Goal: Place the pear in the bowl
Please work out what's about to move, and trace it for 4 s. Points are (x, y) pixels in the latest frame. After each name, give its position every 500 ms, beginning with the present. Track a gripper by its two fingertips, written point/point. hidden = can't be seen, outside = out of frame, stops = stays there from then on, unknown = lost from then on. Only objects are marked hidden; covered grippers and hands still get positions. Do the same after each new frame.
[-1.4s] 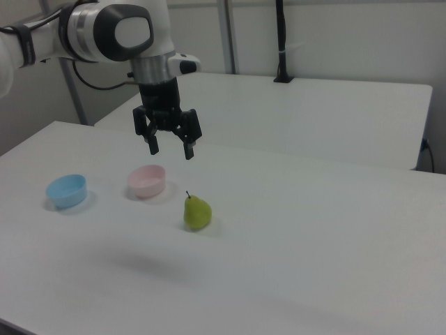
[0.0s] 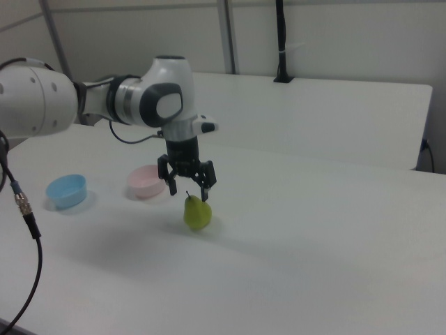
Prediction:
green pear: (197, 213) (196, 207) (194, 201) (178, 186) (158, 169) (149, 166) (148, 175) stops
gripper: (204, 199)/(176, 194) (210, 216)/(184, 213) (208, 211)/(188, 209) (203, 181)/(182, 178) (172, 164)/(153, 161) (162, 174)/(144, 171) (159, 177)/(139, 174) (161, 165)/(138, 161) (174, 148)/(150, 143)

